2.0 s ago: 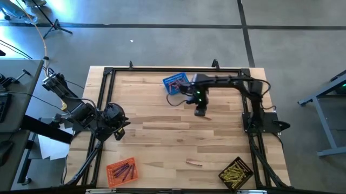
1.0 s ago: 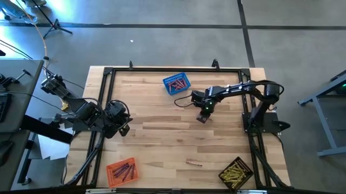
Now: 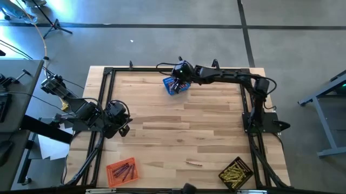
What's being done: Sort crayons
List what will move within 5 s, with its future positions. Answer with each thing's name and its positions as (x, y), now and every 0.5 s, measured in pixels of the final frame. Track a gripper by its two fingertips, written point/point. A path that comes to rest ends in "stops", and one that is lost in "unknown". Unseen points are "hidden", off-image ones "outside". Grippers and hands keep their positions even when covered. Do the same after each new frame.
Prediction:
pink crayon: (194, 164) (194, 164) (194, 164) (194, 164) (194, 164) (194, 164) (194, 164) (194, 164) (194, 164) (188, 155) hidden
robot's left gripper: (130, 116)/(132, 119) (131, 113)/(133, 116) (155, 122)/(156, 126) (171, 139)/(170, 143) (183, 147)/(182, 151) (185, 158)/(184, 163) (193, 162)/(190, 168) (194, 159)/(193, 165) (187, 161)/(187, 162) (184, 156)/(184, 156) (183, 114)/(183, 114)
robot's right gripper: (173, 78)/(174, 78) (177, 81)/(178, 78) (197, 103)/(198, 101) (207, 133)/(209, 131) (220, 149)/(222, 147) (229, 153)/(230, 150) (230, 153)/(231, 150) (230, 153)/(230, 150) (229, 152)/(230, 149) (226, 148)/(227, 145) (213, 135)/(213, 133)

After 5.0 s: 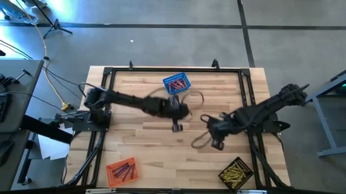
robot's left gripper: (184, 117)/(184, 117) (173, 89)/(173, 89) (169, 79)/(170, 81) (160, 82)/(161, 85) (149, 82)/(150, 84) (145, 99)/(146, 100) (144, 107)/(145, 109) (142, 119)/(143, 121) (136, 125)/(136, 128) (130, 126)/(129, 129) (125, 127)/(125, 130)
robot's right gripper: (214, 137)/(215, 134) (196, 117)/(198, 115) (183, 113)/(185, 112) (191, 112)/(192, 110) (201, 110)/(202, 108) (209, 106)/(209, 104) (212, 108)/(213, 106) (214, 107)/(214, 105) (213, 108)/(213, 107) (216, 99)/(218, 98) (215, 100)/(217, 99)

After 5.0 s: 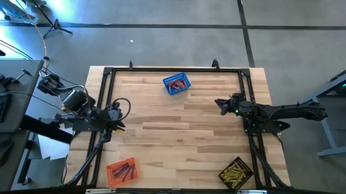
robot's left gripper: (125, 127)/(125, 130) (126, 127)/(125, 130) (125, 126)/(124, 129) (126, 125)/(126, 127) (128, 124)/(127, 126) (128, 123)/(128, 124) (129, 116)/(129, 118) (130, 111)/(130, 112) (131, 90)/(132, 91) (130, 87)/(131, 88) (122, 79)/(124, 80)

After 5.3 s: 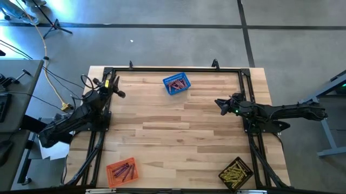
robot's left gripper: (118, 76)/(120, 77) (112, 73)/(114, 74) stops
robot's right gripper: (215, 100)/(217, 99) (217, 97)/(219, 96) (223, 86)/(226, 85) (229, 79)/(232, 78) (233, 77)/(235, 77) stops

